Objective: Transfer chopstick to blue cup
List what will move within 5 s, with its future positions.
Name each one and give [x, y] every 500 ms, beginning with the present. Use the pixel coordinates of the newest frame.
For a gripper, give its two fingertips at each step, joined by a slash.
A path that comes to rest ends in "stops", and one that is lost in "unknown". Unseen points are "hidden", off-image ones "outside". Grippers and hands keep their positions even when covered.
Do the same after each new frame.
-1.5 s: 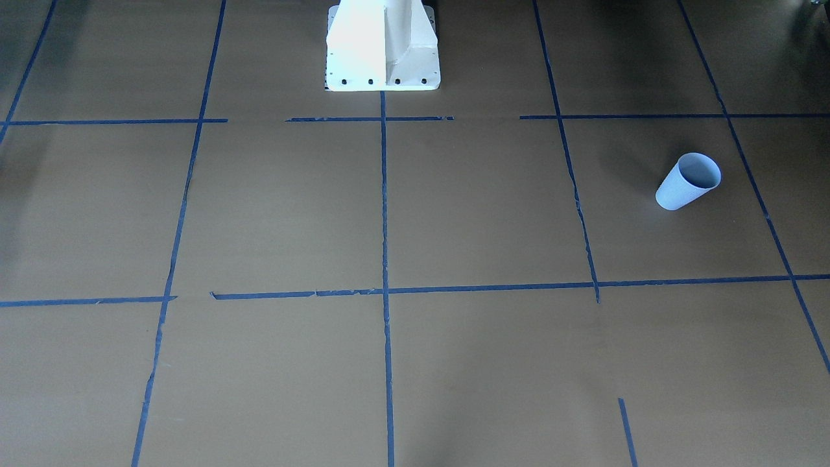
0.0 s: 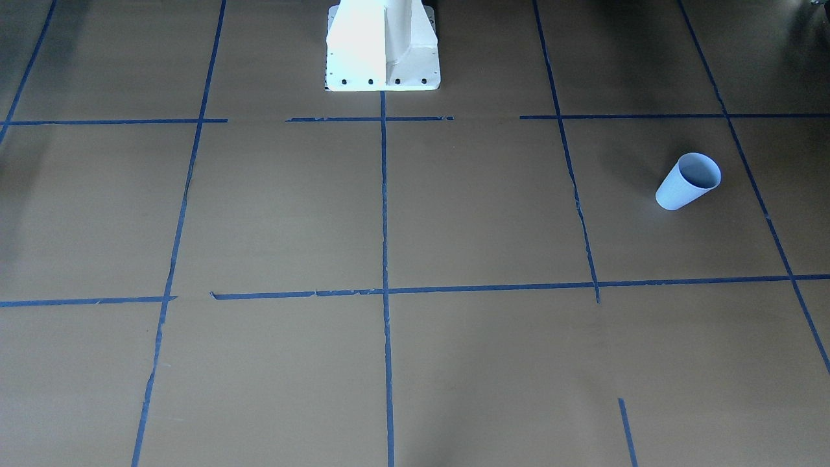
blue cup: [687, 180] [687, 180] [687, 180] [687, 180] [687, 180] [667, 178] [603, 169] [539, 161] [487, 165] [445, 178] [404, 192]
robot's left gripper: outside [812, 153]/[770, 155] [758, 160]/[719, 164] [738, 168]/[698, 172] [725, 174]/[689, 177] [704, 178]/[699, 179] [682, 160]/[680, 160] [583, 153]/[581, 153] [440, 165]/[438, 165] [406, 189]/[404, 189] [404, 188]/[399, 190]

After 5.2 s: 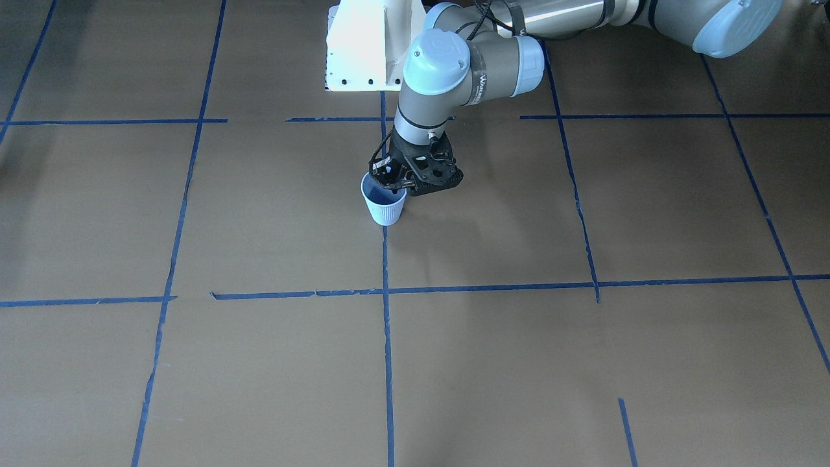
robot's left gripper: [410, 186]/[392, 190] [436, 169]/[393, 178] [481, 149]/[435, 157] [487, 148]/[441, 156] [487, 148]/[441, 156] [491, 148]/[445, 156] stops

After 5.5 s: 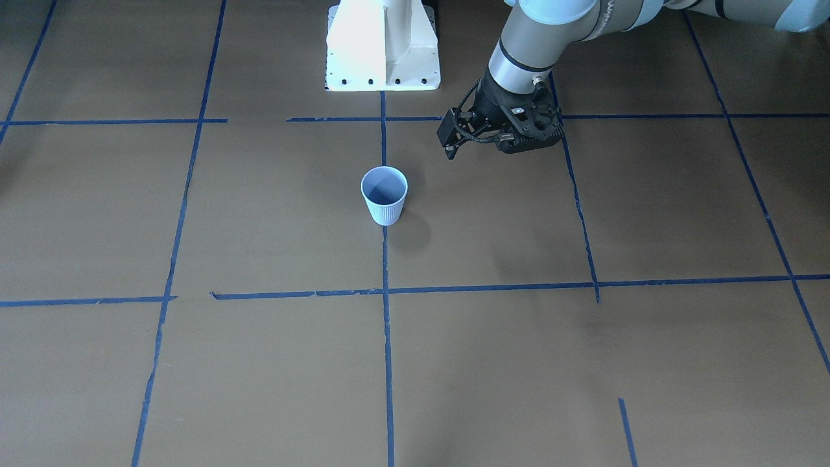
pink chopstick: hidden hidden hidden [194, 175] [309, 158] [367, 159] [383, 174] [391, 193] [393, 202] stops
robot's left gripper: [496, 147]/[451, 156] [513, 153]/[469, 161] [565, 169]/[518, 175] [654, 183]/[604, 188] [710, 183]/[659, 185] [714, 184]/[663, 187] [715, 184]/[664, 188] [715, 184]/[664, 188] [729, 182]/[678, 185] [799, 176]/[747, 175] outside/[827, 173]
robot's right gripper: outside outside outside [204, 181]/[197, 181] [328, 154]/[322, 155] [389, 153]/[384, 154] [396, 157]/[391, 158] [412, 152]/[374, 156] [365, 152]/[305, 159] [205, 180]/[137, 193] [3, 201]/outside

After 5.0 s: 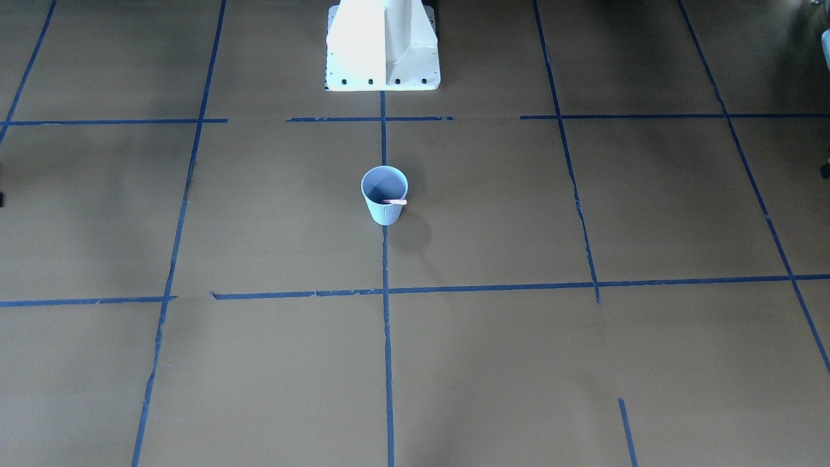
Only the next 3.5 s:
robot's left gripper: outside/[825, 174] outside outside outside outside outside outside outside
robot's right gripper: [15, 203]/outside outside outside outside stops

